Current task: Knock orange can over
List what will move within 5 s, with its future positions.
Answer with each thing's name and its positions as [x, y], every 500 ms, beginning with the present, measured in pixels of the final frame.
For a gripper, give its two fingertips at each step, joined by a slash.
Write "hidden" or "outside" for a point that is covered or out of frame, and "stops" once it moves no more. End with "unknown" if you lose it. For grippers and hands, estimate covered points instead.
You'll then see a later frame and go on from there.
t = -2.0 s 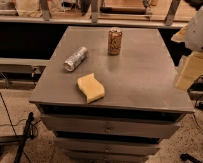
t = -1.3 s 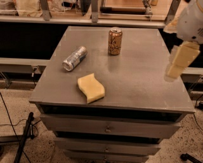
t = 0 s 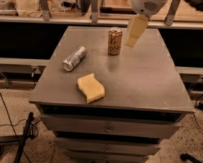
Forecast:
robot gripper: [128, 48]/[128, 39] [125, 42]/[125, 35] [118, 32]/[119, 26] [116, 33]/[118, 27] [115, 35]/[116, 29] [113, 39]/[115, 33] [112, 43]/[115, 36] [110, 42]/[112, 36] [107, 42]/[109, 36] [106, 42]/[107, 36] [105, 41]/[107, 36]

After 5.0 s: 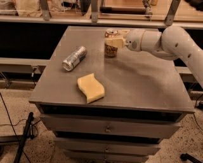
orange can: [111, 43] [114, 32] [120, 19] [133, 20] [138, 24] [139, 29] [141, 36] [141, 49] [139, 57] [136, 60] [135, 62]
robot gripper: [105, 41]/[107, 36] [107, 31]/[108, 26] [112, 20]/[113, 15] [124, 22]/[124, 16] [128, 26]/[128, 20] [129, 32]/[129, 26] [132, 43]/[132, 36] [133, 56]/[133, 49] [132, 64]/[132, 57] [130, 67]/[129, 60] [128, 69]/[128, 62]

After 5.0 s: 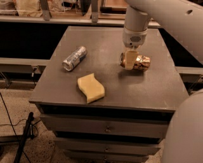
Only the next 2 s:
orange can: [135, 62] [138, 76] stops
robot gripper: [128, 69]/[128, 62] [132, 76]/[131, 63] [135, 75]/[134, 62] [147, 75]/[145, 63] [159, 75]/[156, 63]

